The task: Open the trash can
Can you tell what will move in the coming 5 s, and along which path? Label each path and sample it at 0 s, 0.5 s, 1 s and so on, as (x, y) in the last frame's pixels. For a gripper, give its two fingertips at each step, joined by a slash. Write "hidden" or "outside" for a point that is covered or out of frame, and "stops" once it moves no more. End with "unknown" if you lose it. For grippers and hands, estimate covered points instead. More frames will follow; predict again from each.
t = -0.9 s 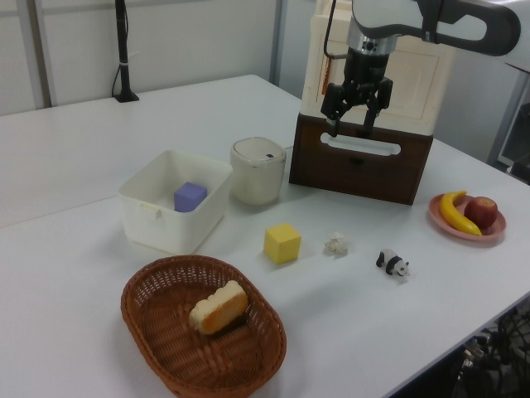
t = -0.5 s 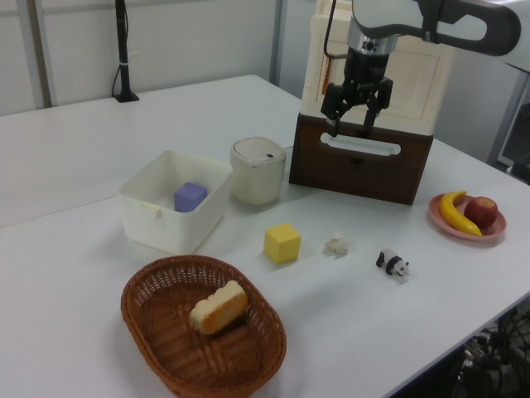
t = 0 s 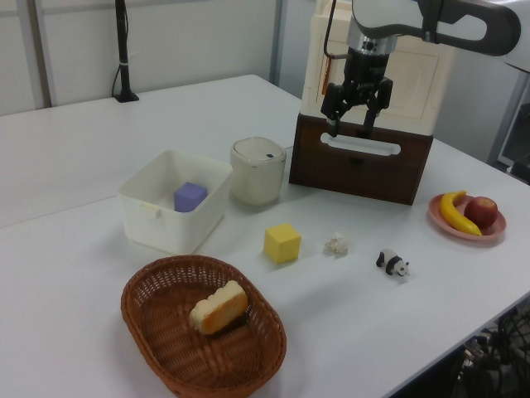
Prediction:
gripper: (366, 129)/(333, 135) (366, 129)/(333, 135) (345, 127)/(325, 131) (305, 131)/(305, 131) (287, 135)/(287, 135) (283, 140)/(283, 140) (280, 145)/(280, 145) (273, 148)/(272, 148) (270, 152)/(270, 152) stops

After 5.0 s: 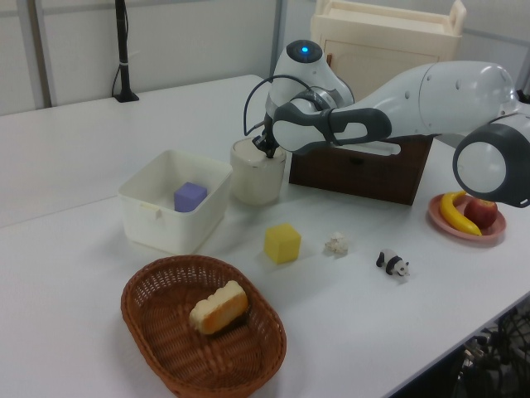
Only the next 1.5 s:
gripper: (269, 153)/(269, 153) (282, 113)/(279, 113) (304, 112)/(294, 113) (337, 128)/(302, 135)

